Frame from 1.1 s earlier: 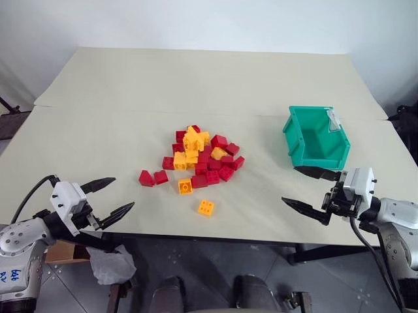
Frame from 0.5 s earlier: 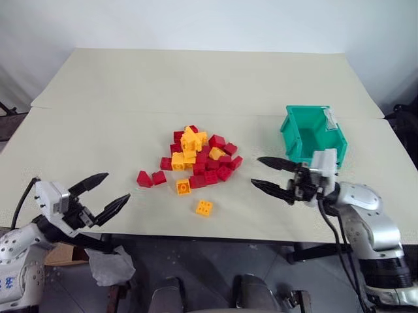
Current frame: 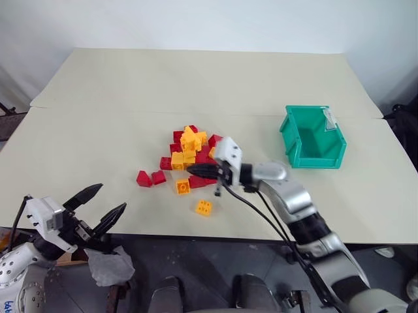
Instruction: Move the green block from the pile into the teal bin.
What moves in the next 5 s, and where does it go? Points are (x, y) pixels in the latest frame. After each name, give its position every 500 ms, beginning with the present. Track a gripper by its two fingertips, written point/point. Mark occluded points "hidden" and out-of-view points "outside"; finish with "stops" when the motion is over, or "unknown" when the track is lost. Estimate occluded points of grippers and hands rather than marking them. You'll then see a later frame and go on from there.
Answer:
yellow stepped block: (190, 138) (202, 131) (217, 122) (229, 117) (230, 117) (231, 117) (225, 117) stops
long yellow block: (189, 143) (188, 142) (186, 141) (187, 140) (188, 140) (189, 140) (183, 140) stops
red square block: (201, 157) (197, 162) (193, 168) (191, 177) (188, 195) (187, 199) (183, 200) stops
red square block: (191, 130) (188, 130) (184, 129) (183, 129) (185, 129) (185, 129) (179, 129) stops
left gripper: (103, 184)/(127, 203) (116, 181)/(137, 202) (121, 178)/(142, 199) (121, 177)/(142, 197) (109, 177)/(131, 197) (114, 172)/(136, 193) (114, 174)/(136, 194) (114, 173)/(136, 194) (115, 172)/(138, 192) (118, 172)/(139, 192) (120, 170)/(141, 191)
right gripper: (187, 168)/(186, 170) (177, 161)/(176, 163) (181, 159)/(180, 162) (197, 163)/(196, 168) (230, 151)/(225, 167) (194, 130)/(187, 155) (184, 140)/(178, 156) (180, 140)/(174, 156) (182, 141)/(176, 158) (182, 140)/(175, 156) (177, 143)/(169, 160)

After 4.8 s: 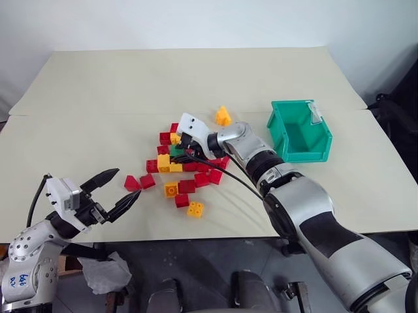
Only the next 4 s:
green block: (176, 151) (176, 151) (177, 151) (180, 151) (180, 150) (178, 150) (193, 129) (302, 100) (299, 136)
left gripper: (120, 169)/(141, 190) (120, 172)/(141, 192) (120, 168)/(142, 189) (120, 168)/(143, 189) (121, 168)/(143, 189) (122, 170)/(144, 190) (137, 162)/(157, 185) (193, 158)/(205, 190) (194, 151)/(207, 181)
right gripper: (177, 143)/(170, 160) (176, 142)/(167, 161) (178, 142)/(170, 159) (184, 140)/(178, 153) (184, 141)/(175, 158) (182, 142)/(172, 158) (195, 121)/(187, 134) (306, 94)/(293, 103) (324, 106)/(301, 115)

